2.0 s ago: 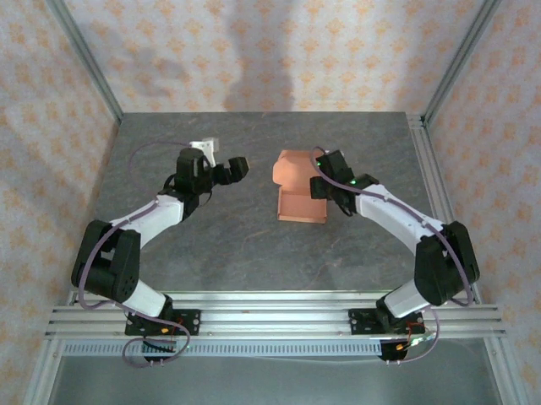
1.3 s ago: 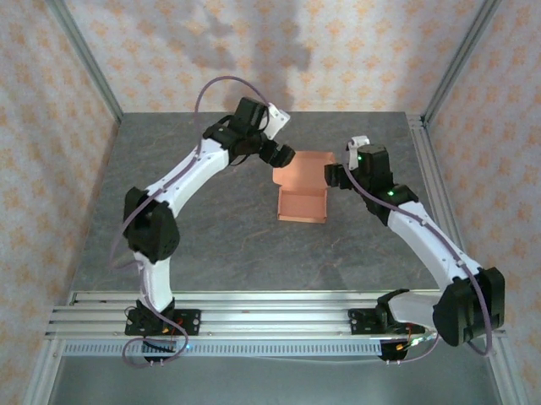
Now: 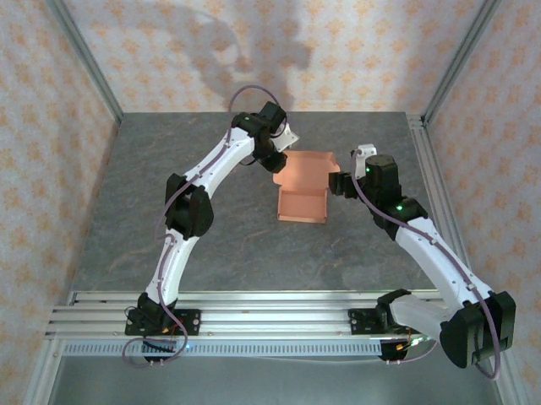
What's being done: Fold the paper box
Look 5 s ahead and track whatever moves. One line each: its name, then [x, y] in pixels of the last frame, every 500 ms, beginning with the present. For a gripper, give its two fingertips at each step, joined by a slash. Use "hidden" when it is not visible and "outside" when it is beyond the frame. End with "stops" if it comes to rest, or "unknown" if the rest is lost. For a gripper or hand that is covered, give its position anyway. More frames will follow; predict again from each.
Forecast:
pink paper box: [303, 186] [298, 189] [293, 195] [293, 195] [294, 194] [295, 192] [295, 192] [294, 192] [292, 191] [293, 190] [294, 186]
robot's left gripper: [275, 165]/[279, 168] [277, 167]/[278, 167] [272, 175]/[272, 175] [273, 169]/[273, 169] [268, 171]/[269, 171] [269, 172]/[269, 173] [269, 171]/[269, 172] stops
robot's right gripper: [335, 174]/[361, 170] [334, 174]/[360, 171] [327, 171]/[351, 163] [314, 178]/[334, 166] [326, 179]/[331, 176] [323, 180]/[325, 179] [321, 181]/[325, 179] [321, 181]/[326, 179] [322, 179]/[325, 178] [323, 177]/[323, 177] [322, 169]/[322, 169]

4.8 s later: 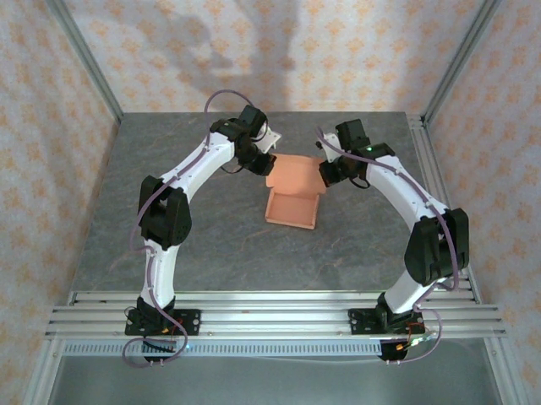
pink paper box: [294, 189] [295, 182] [296, 175] [298, 176] [298, 181] [295, 185] [293, 188] [292, 190] stops
robot's left gripper: [268, 171]/[269, 171] [269, 160]/[270, 160] [274, 157]/[274, 157] [277, 160]/[277, 160] [278, 164]/[279, 164] [277, 167]/[277, 167] [275, 173]/[275, 173] [274, 176]/[274, 176] [271, 179]/[271, 179] stops
robot's right gripper: [324, 174]/[324, 174] [320, 162]/[320, 162] [320, 161]/[320, 161] [321, 164]/[321, 164] [322, 173]/[322, 173] [320, 178]/[320, 178] [318, 182]/[318, 182] [317, 185]/[317, 185] [314, 187]/[316, 187] [307, 194]/[320, 191] [304, 201]/[332, 193]

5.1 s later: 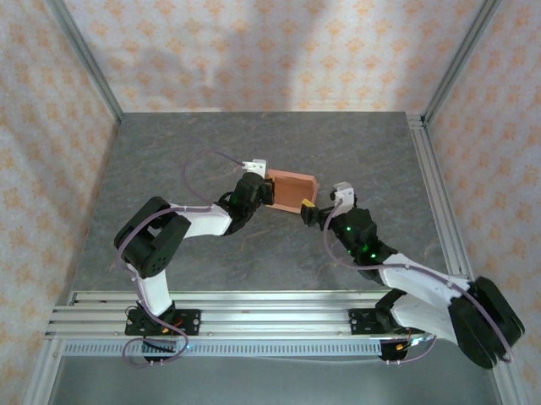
robot's left gripper: [268, 179]/[268, 179] [268, 179]/[269, 179] [269, 180]/[269, 180] [269, 180]/[269, 180] [269, 180]/[269, 180] [269, 180]/[269, 180] [268, 180]/[268, 180] [263, 188]/[267, 188] [253, 198]/[266, 201] [232, 186]/[255, 189] [248, 168]/[272, 167]
robot's right gripper: [306, 200]/[334, 192] [316, 156]/[340, 162] [318, 169]/[331, 180] [309, 177]/[318, 187] [310, 178]/[323, 192] [308, 181]/[317, 193] [306, 183]/[312, 193] [306, 186]/[314, 195] [307, 187]/[315, 196] [306, 187]/[318, 195] [305, 183]/[324, 195]

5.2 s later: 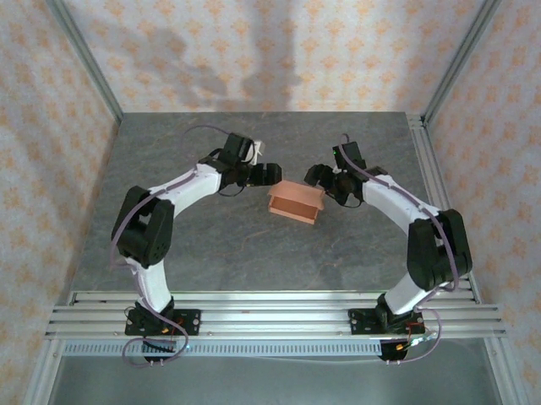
pink paper box: [296, 201] [296, 204] [295, 205] [294, 204] [294, 204] [293, 204] [292, 199] [291, 197] [291, 196] [292, 191] [296, 183]
robot's left gripper: [259, 178]/[280, 176] [266, 199]/[280, 198] [264, 206]/[279, 204] [261, 195]/[276, 192] [267, 198]/[271, 196] [267, 196]/[269, 195] [267, 192]/[268, 192] [266, 192]/[267, 192] [265, 193]/[267, 192] [249, 187]/[268, 181] [239, 160]/[261, 165]
robot's right gripper: [309, 181]/[329, 192] [311, 194]/[326, 204] [308, 196]/[319, 202] [312, 189]/[326, 197] [313, 193]/[327, 202] [312, 192]/[326, 201] [307, 186]/[322, 199] [302, 182]/[312, 193] [302, 183]/[308, 191] [302, 182]/[309, 189] [309, 172]/[315, 179]

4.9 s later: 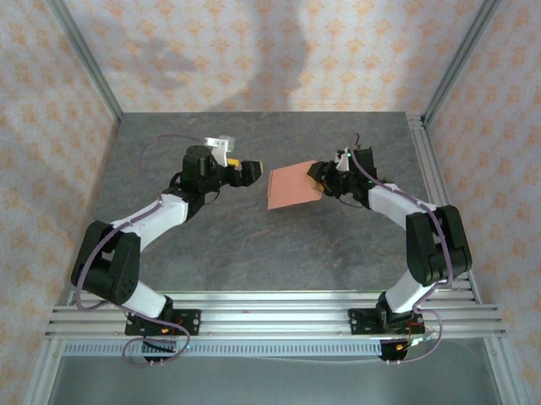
pink paper box: [295, 185] [301, 174] [305, 168] [303, 178] [304, 184] [307, 189] [306, 190] [302, 192] [296, 202] [293, 218] [292, 223]
robot's left gripper: [239, 161]/[261, 164] [259, 168]/[281, 191] [271, 170]/[286, 198] [273, 170]/[285, 194] [274, 173]/[283, 195] [277, 182]/[282, 198] [278, 187]/[281, 199] [276, 190]/[279, 202] [269, 200]/[273, 211] [268, 221]/[270, 231] [268, 222]/[269, 232]
robot's right gripper: [307, 173]/[313, 181] [319, 163]/[324, 171] [322, 157]/[324, 166] [320, 172]/[321, 182] [320, 178]/[321, 188] [323, 180]/[326, 191] [323, 182]/[326, 193] [330, 174]/[335, 196] [349, 172]/[359, 191] [337, 193]/[357, 194] [325, 208]/[335, 202]

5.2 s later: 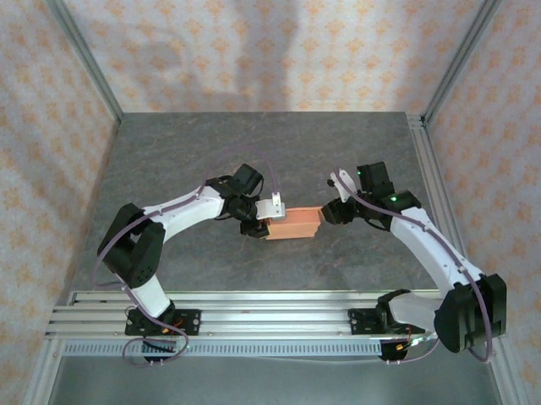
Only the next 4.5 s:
robot's left gripper: [268, 222]/[268, 232] [268, 222]/[268, 232] [268, 219]/[269, 229] [270, 217]/[272, 227] [270, 217]/[272, 227] [265, 210]/[270, 229] [260, 202]/[270, 227] [264, 206]/[282, 227] [269, 200]/[284, 206] [265, 208]/[277, 213]

